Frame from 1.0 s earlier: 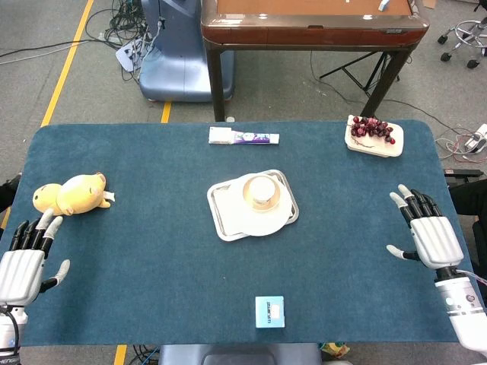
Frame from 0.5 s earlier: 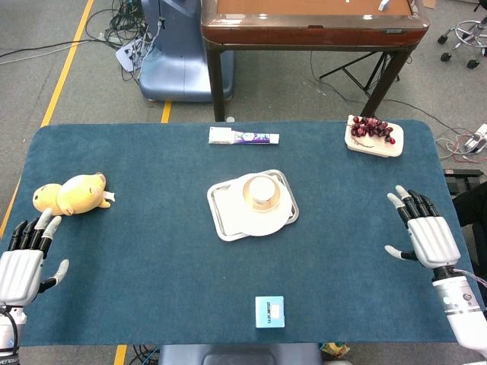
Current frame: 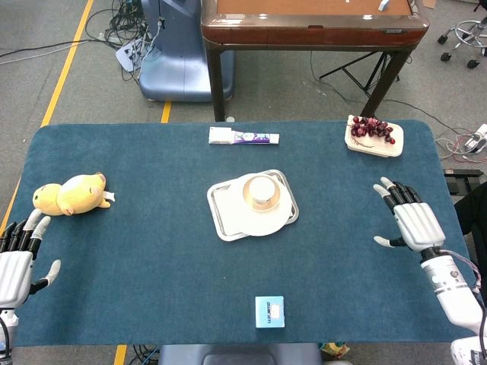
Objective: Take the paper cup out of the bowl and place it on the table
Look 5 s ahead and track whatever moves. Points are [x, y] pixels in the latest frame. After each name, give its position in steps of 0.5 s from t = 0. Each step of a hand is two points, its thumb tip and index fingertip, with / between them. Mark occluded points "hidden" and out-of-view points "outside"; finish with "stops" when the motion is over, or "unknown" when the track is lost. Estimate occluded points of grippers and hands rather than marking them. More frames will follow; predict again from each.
white paper cup: [262, 190] [262, 190] [262, 190] [262, 190] [262, 190] [262, 191] [263, 193] [262, 190] [263, 186] [272, 189] [311, 211]
left robot hand: [58, 262]/[48, 217] [50, 259]/[37, 215] [43, 259]/[29, 214] [43, 259]/[28, 215] [43, 261]/[29, 216] [42, 262]/[27, 217] [42, 262]/[27, 217] [44, 263]/[31, 218] [47, 262]/[34, 218] [50, 263]/[39, 219] [57, 264]/[47, 220]
right robot hand: [375, 239]/[374, 186] [347, 222]/[339, 173] [308, 210]/[294, 164] [285, 207]/[269, 164] [271, 206]/[254, 166] [268, 206]/[253, 174] [266, 205]/[254, 177] [266, 202]/[254, 174] [268, 198]/[254, 171] [275, 202]/[263, 173] [313, 224]/[304, 196]

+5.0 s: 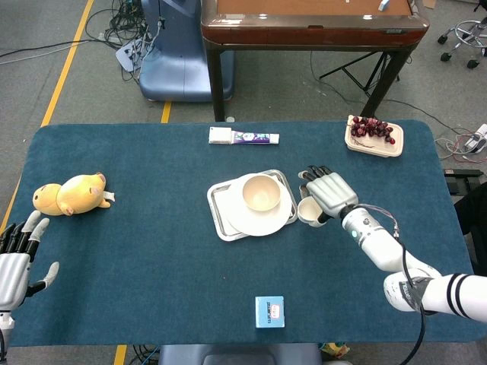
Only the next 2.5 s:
white paper cup: [311, 211] [319, 227] [320, 232] stops
right robot hand: [313, 224]/[304, 196] [320, 240]/[311, 212] [322, 244]/[312, 217] [323, 246]/[310, 215] [323, 245]/[305, 206] [349, 237]/[337, 189]

